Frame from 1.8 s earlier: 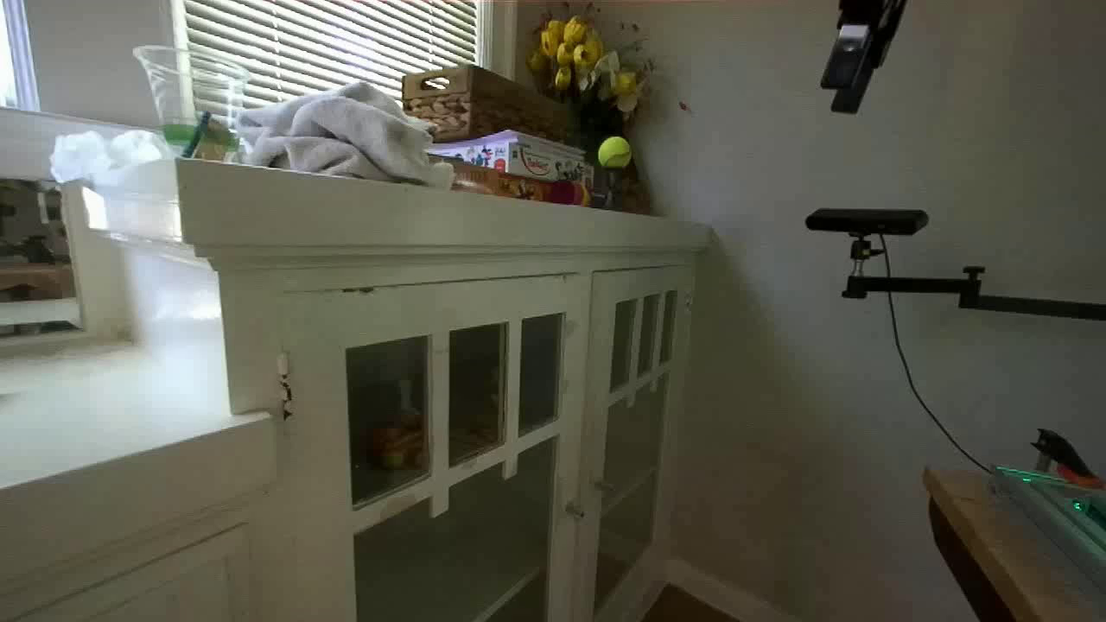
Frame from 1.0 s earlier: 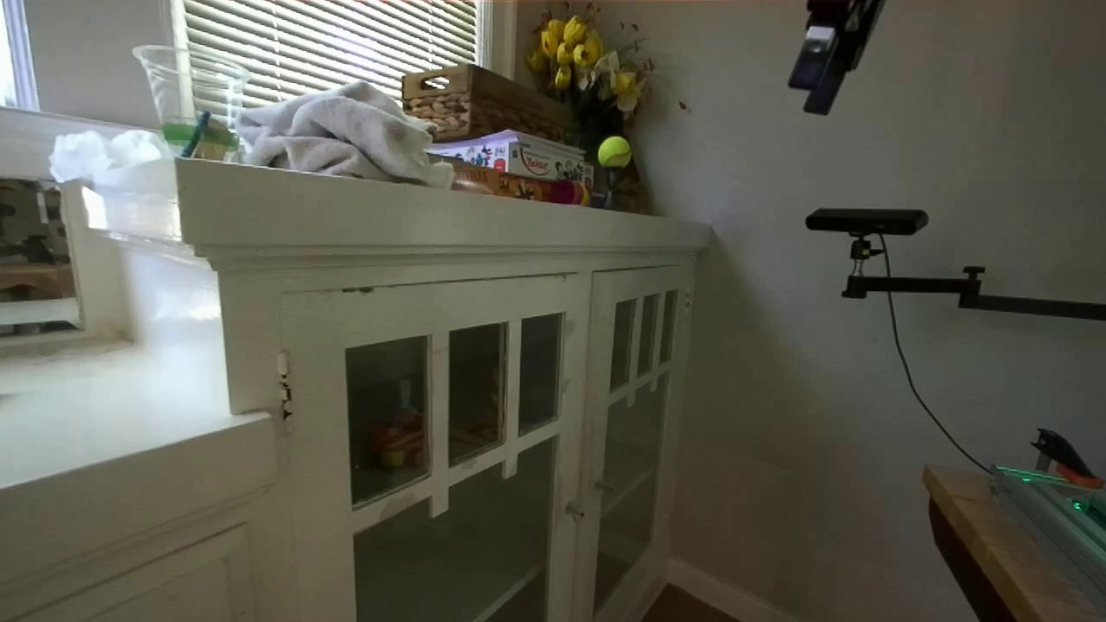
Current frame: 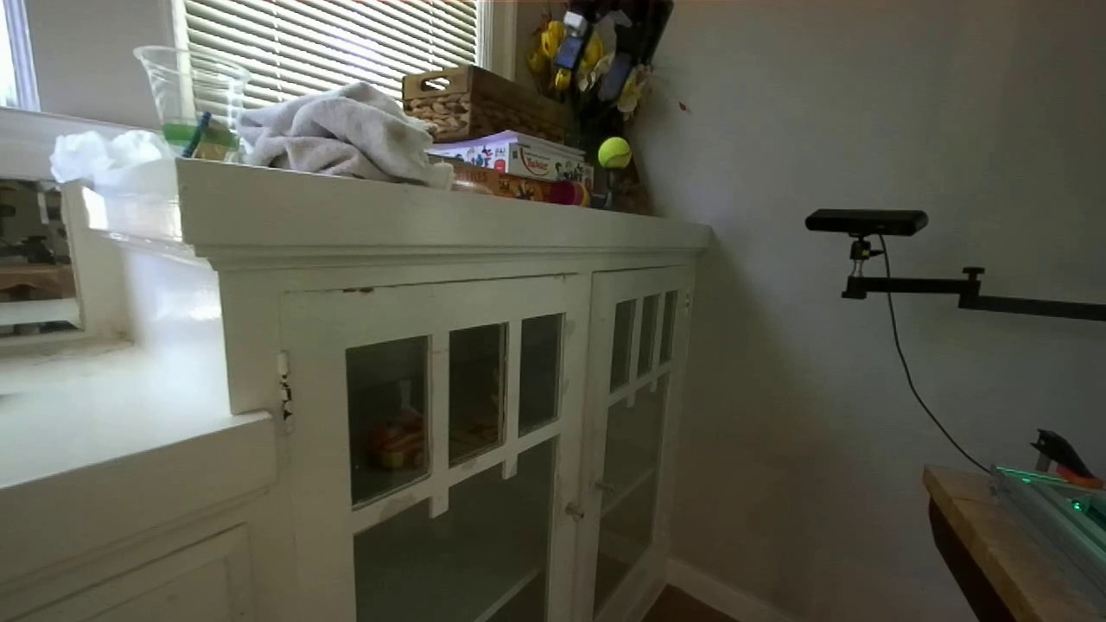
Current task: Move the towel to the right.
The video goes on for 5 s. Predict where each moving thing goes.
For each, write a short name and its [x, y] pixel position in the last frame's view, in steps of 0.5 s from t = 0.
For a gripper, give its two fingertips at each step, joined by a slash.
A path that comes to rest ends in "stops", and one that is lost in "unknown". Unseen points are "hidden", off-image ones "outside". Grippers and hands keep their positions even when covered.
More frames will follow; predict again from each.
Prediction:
light grey towel: [342, 136] [342, 136] [342, 136] [342, 136] [342, 136] [342, 136] [343, 136] [333, 124] [319, 108] [305, 91] [303, 83]
black robot gripper: [563, 67]/[607, 98] [453, 41]/[503, 70] [399, 27]/[450, 54] [385, 45]/[434, 68] [367, 90]/[419, 104] [357, 114]/[395, 118] [364, 122]/[378, 123] outside outside outside outside

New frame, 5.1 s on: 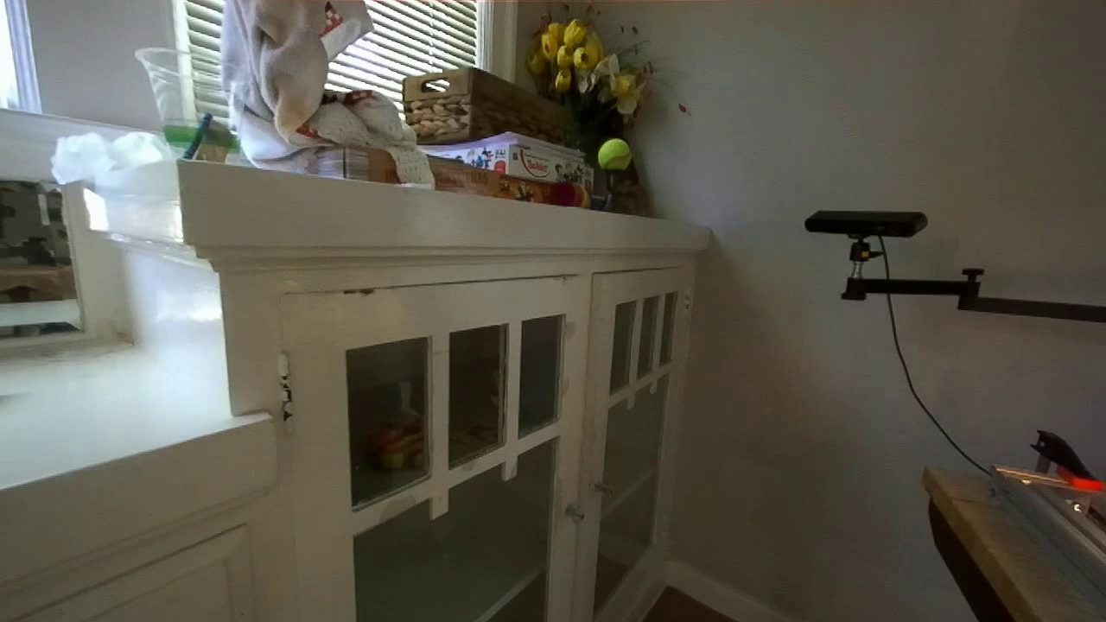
light grey towel: [304, 81] [316, 80] [341, 78] [372, 75] [399, 73] [410, 74] [417, 77] [431, 83] [448, 89] [465, 95] [470, 100]
black robot gripper: outside outside outside outside outside outside outside outside outside [517, 2]/[524, 3] [523, 28]/[530, 31]

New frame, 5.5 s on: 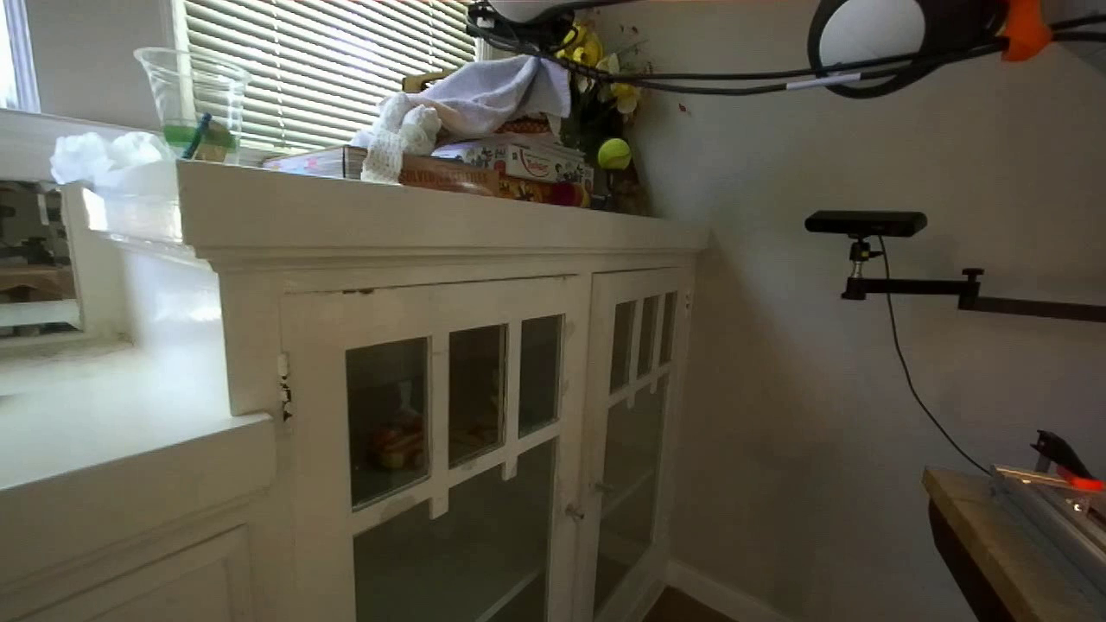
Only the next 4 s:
light grey towel: [473, 105] [479, 111] [480, 119] [480, 126] stops
black robot gripper: [531, 59]/[537, 62] [541, 79]/[548, 82] [548, 93]/[555, 97] [536, 98]/[571, 106] [522, 82]/[572, 93] [512, 26]/[562, 38] outside outside outside

